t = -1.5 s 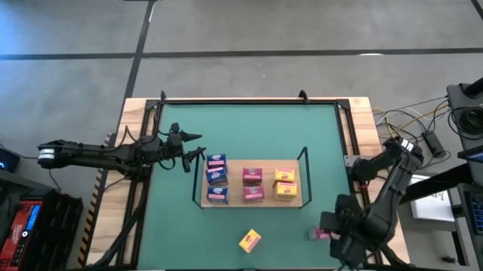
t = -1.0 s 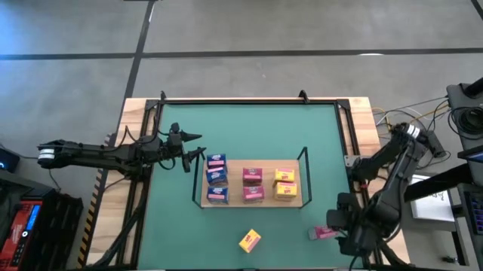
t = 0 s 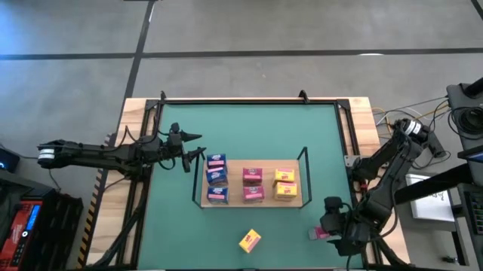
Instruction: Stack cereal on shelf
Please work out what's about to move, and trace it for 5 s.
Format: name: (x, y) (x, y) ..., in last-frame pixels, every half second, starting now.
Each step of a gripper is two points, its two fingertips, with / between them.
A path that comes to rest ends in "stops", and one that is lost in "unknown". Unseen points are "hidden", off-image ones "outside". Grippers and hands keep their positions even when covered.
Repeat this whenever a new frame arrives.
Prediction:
pink cereal box: (324, 233) (323, 232) (322, 231) (321, 223) (321, 212) (320, 201) (323, 180) (326, 159) (329, 134) (312, 123) (281, 131)
yellow cereal box: (285, 191) (285, 191) (285, 191) (285, 188) (286, 183) (286, 178) stops
yellow cereal box: (284, 178) (284, 178) (284, 178) (283, 169) (282, 158) (281, 147) (281, 143) (281, 139) stops
robot's right gripper: (329, 246)/(323, 226) (326, 245)/(321, 228) (323, 240)/(321, 231) (318, 225)/(317, 216) (317, 205)/(317, 196) (320, 207)/(320, 198) (326, 200)/(326, 192) (327, 165)/(330, 157) (326, 138)/(332, 132) (314, 125)/(321, 119) (279, 132)/(283, 125)

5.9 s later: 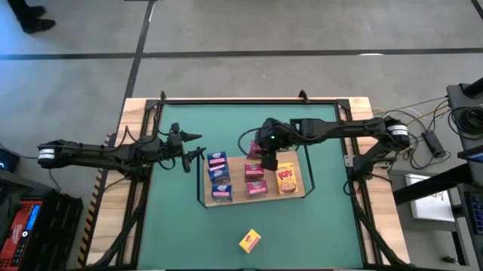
pink cereal box: (257, 149) (252, 154) stops
robot's right gripper: (255, 150)/(256, 142) (248, 154)/(249, 146) (249, 158)/(248, 150) (249, 156)/(249, 148) (250, 160)/(249, 146) (255, 160)/(256, 142) (266, 156)/(271, 139) (277, 159)/(291, 148) (274, 165)/(289, 157) (272, 170)/(288, 161) (276, 170)/(284, 153)

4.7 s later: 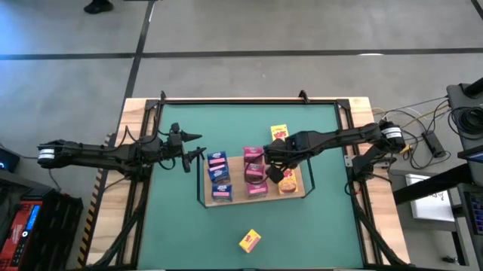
yellow cereal box: (286, 178) (286, 178) (286, 178) (286, 179) (286, 182) (287, 188) (288, 197) (289, 205) (291, 214) stops
robot's right gripper: (274, 171)/(286, 159) (277, 167)/(283, 149) (280, 161)/(285, 143) (280, 158)/(284, 141) (280, 162)/(284, 145) (280, 170)/(284, 153) (280, 176)/(285, 159) (280, 181)/(285, 164) (282, 188)/(285, 171) (278, 186)/(286, 169) (279, 200)/(286, 183)

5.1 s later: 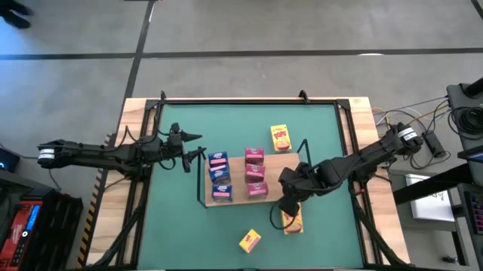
robot's right gripper: (279, 202)/(287, 184) (279, 210)/(287, 194) (285, 226)/(301, 218) (282, 229)/(301, 224) (280, 223)/(299, 219) (282, 217)/(301, 214) (279, 213)/(297, 209) (278, 213)/(296, 209) (280, 213)/(293, 210) (278, 215)/(291, 211) (275, 215)/(287, 206)

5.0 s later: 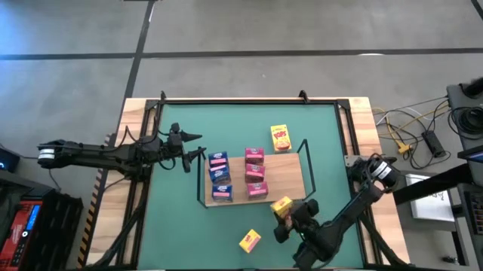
yellow cereal box: (286, 212) (283, 219) (282, 222) stops
robot's right gripper: (275, 215)/(287, 206) (277, 226)/(286, 213) (274, 228)/(283, 215) (274, 231)/(284, 215) (276, 236)/(286, 218) (289, 239)/(299, 220) (306, 255)/(299, 228) (294, 243)/(281, 225) (287, 233)/(275, 215) (288, 230)/(275, 216) (286, 230)/(279, 220)

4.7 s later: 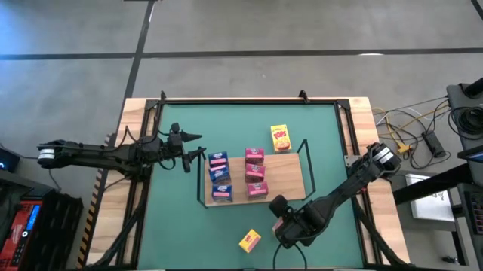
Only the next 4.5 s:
yellow cereal box: (283, 227) (284, 222) (286, 212) (286, 196) (285, 181) (285, 173) stops
robot's right gripper: (287, 229)/(276, 217) (286, 229)/(280, 221) (290, 215)/(285, 206) (285, 191)/(284, 181) (288, 187)/(286, 178) (287, 176)/(286, 167) (285, 178)/(284, 169) (285, 180)/(284, 168) (287, 181)/(285, 162) (288, 176)/(288, 157)

